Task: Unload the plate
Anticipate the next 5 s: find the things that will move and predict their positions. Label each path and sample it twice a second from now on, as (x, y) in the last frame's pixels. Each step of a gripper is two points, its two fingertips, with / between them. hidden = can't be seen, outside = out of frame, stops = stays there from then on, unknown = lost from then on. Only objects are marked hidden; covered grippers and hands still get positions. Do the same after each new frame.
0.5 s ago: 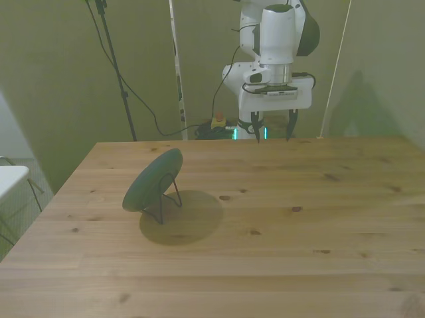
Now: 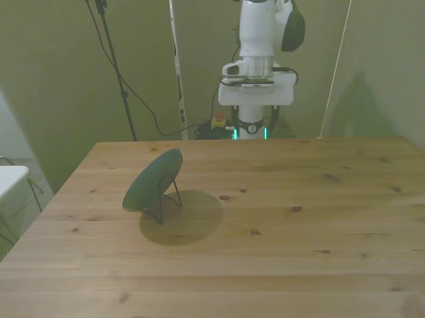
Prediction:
teal plate: (153, 181) (153, 181) (153, 181) (153, 181) (153, 181) (153, 181) (153, 181) (153, 181) (149, 179) (144, 174) (153, 151)
black wire plate stand: (160, 198) (160, 198) (160, 198) (160, 198) (160, 198) (160, 198) (160, 198) (161, 198) (154, 196) (150, 195) (149, 195)
gripper: (235, 133)/(263, 134) (183, 116)/(212, 118) (164, 122)/(196, 125) (141, 139)/(171, 140) (155, 152)/(187, 150) (162, 160)/(192, 158) (163, 158)/(191, 156) (169, 157)/(185, 156) (171, 156)/(175, 156) (168, 152)/(168, 152) (171, 129)/(171, 129)

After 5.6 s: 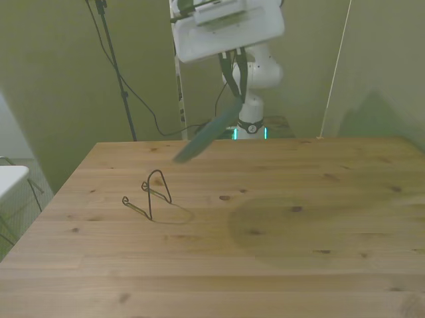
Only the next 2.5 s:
teal plate: (209, 131) (226, 158) (209, 180) (208, 185) (207, 189) (206, 191)
gripper: (241, 100)/(241, 100) (254, 139)/(254, 139) (238, 166)/(238, 166) (236, 178)/(236, 178) (241, 187)/(241, 187) (241, 187)/(241, 187)

